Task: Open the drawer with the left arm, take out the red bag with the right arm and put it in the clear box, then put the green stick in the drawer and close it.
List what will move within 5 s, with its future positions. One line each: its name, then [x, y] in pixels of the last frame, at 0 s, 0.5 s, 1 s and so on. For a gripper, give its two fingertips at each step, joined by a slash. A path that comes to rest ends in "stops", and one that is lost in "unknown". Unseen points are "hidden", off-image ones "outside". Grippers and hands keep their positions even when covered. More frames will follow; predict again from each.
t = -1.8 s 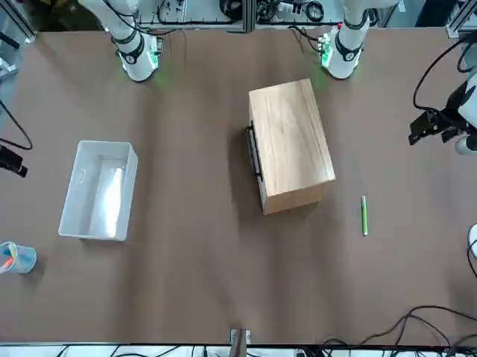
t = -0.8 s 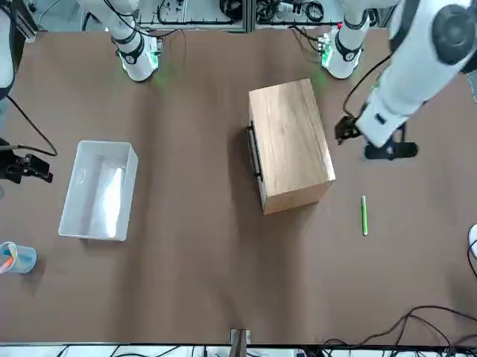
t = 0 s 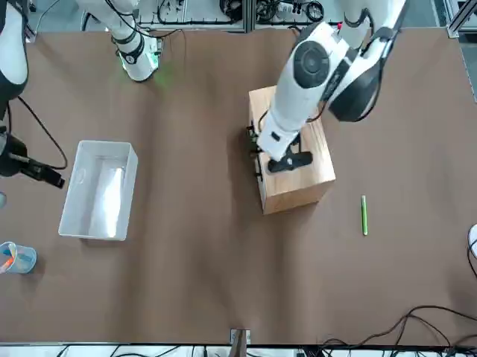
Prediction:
wooden drawer with black handle: [284, 147] [284, 147] [284, 147] [284, 147] [284, 147] [284, 147] [281, 148] [275, 149] [269, 150] [261, 151] [258, 152]
red bag: hidden hidden hidden hidden hidden hidden hidden [259, 147] [252, 148] [245, 149] [242, 149]
left gripper: [61, 188]/[64, 181] [68, 192]/[71, 184] [72, 195]/[76, 188] [77, 198]/[81, 192] [81, 200]/[84, 195] stops
right gripper: [256, 152]/[253, 141] [222, 159]/[221, 149] [233, 158]/[232, 148] [244, 157]/[242, 147] [251, 156]/[249, 147] [252, 155]/[250, 147] [249, 154]/[247, 149] [242, 155]/[241, 150] [235, 155]/[233, 150] [227, 155]/[226, 150] [224, 155]/[222, 150]

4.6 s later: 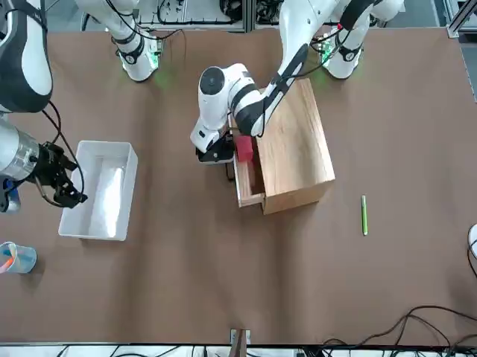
wooden drawer with black handle: [260, 152] [257, 152] [256, 152] [256, 152] [256, 152] [256, 152] [256, 152] [255, 153] [253, 153] [249, 154] [249, 154]
red bag: [244, 149] [242, 149] [241, 149] [241, 149] [241, 149] [241, 149] [241, 149] [240, 149] [237, 150] [233, 150] [233, 150]
left gripper: [83, 202]/[87, 196] [83, 202]/[87, 196] [83, 202]/[86, 196] [83, 202]/[86, 196] [83, 202]/[87, 196] [83, 202]/[87, 196] [83, 202]/[88, 196] [83, 202]/[88, 196] [83, 202]/[88, 196] [83, 202]/[88, 196] [97, 204]/[102, 198]
right gripper: [226, 155]/[224, 150] [223, 155]/[222, 150] [222, 155]/[221, 150] [222, 155]/[221, 150] [222, 154]/[220, 148] [222, 153]/[220, 147] [222, 154]/[220, 147] [221, 156]/[220, 150] [219, 156]/[218, 150] [212, 150]/[211, 144] [221, 147]/[219, 138]

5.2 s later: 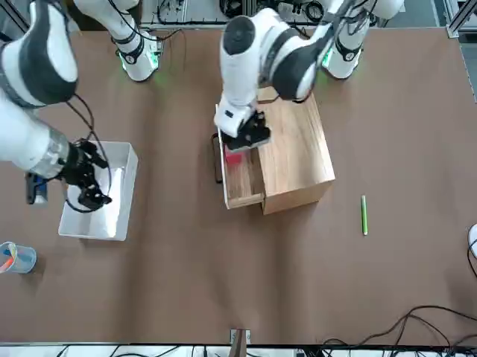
red bag: [233, 150] [233, 150] [233, 150] [233, 150] [233, 150] [233, 150] [233, 149] [220, 144] [163, 160] [103, 194] [95, 198]
green stick: [364, 215] [364, 215] [364, 215] [364, 215] [364, 215] [364, 215] [364, 215] [365, 215] [372, 212] [365, 200] [324, 182]
left gripper: [106, 205]/[111, 199] [168, 190]/[174, 185] [210, 174]/[216, 171] [229, 164]/[235, 161] [233, 164]/[234, 151] [236, 162]/[232, 143] [235, 159]/[232, 141] [222, 154]/[218, 134] [163, 170]/[162, 150] [102, 202]/[107, 186] [98, 200]/[101, 191]
right gripper: [229, 147]/[227, 138] [285, 148]/[281, 137] [338, 149]/[334, 138] [379, 154]/[377, 145] [386, 186]/[384, 177] [371, 213]/[370, 201] [363, 220]/[363, 210] [363, 218]/[363, 213] [371, 214]/[370, 210] [364, 202]/[363, 196] [322, 183]/[321, 177]

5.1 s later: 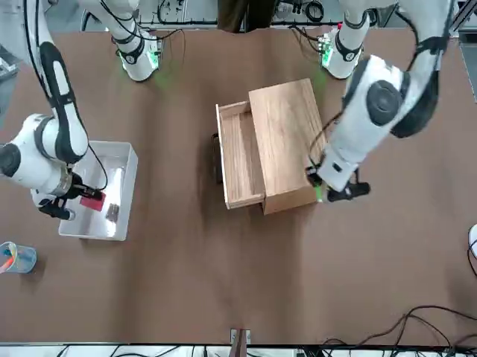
wooden drawer with black handle: [249, 154] [249, 154] [249, 154] [249, 154] [249, 154] [249, 154] [250, 154] [253, 153] [267, 150] [284, 147] [284, 147]
red bag: [93, 199] [97, 198] [105, 202] stops
green stick: [316, 178] hidden hidden [236, 149] [229, 160] [229, 160] [229, 160] [234, 158] [250, 155] hidden hidden
left gripper: [98, 199]/[100, 192] [104, 198]/[105, 190] [101, 205]/[103, 197] [115, 212]/[119, 205] [154, 206]/[159, 200] [183, 191]/[188, 186] [213, 182]/[216, 178] [220, 176]/[224, 172] [228, 161]/[233, 158] [243, 149]/[248, 146] [242, 150]/[247, 147]
right gripper: [314, 179]/[312, 173] [259, 154]/[258, 148] [241, 144]/[240, 138] [245, 152]/[243, 143] [272, 165]/[268, 154] [325, 169]/[321, 157] [376, 147]/[373, 138] [402, 141]/[400, 132] [417, 142]/[414, 133] [417, 144]/[414, 135] [417, 150]/[415, 141]

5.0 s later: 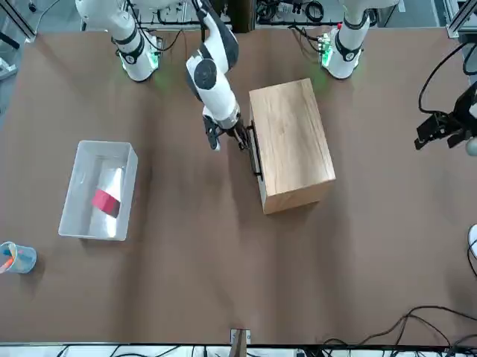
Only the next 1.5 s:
left gripper: [242, 150]/[247, 147] [203, 181]/[209, 177] [106, 198]/[110, 190] [53, 194]/[55, 187]

